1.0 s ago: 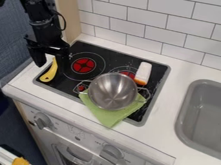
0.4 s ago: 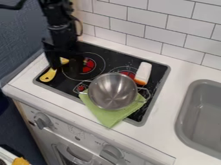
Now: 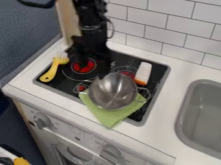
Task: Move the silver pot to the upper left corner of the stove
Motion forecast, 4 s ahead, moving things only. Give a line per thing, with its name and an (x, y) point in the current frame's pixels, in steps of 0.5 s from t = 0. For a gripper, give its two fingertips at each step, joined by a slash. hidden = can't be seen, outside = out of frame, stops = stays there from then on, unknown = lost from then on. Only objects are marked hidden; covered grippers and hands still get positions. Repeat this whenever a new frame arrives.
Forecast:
silver pot: (113, 91) (113, 91) (116, 89) (120, 86) (114, 77) (104, 59) (101, 51) (100, 46) (98, 46)
black robot gripper: (80, 68)/(102, 78) (92, 74)/(112, 85) (99, 78)/(110, 85) (102, 79)/(105, 79) (98, 63)/(102, 64) (90, 45)/(93, 46) (86, 40)/(90, 41) (85, 39)/(88, 39) (82, 38)/(90, 40)

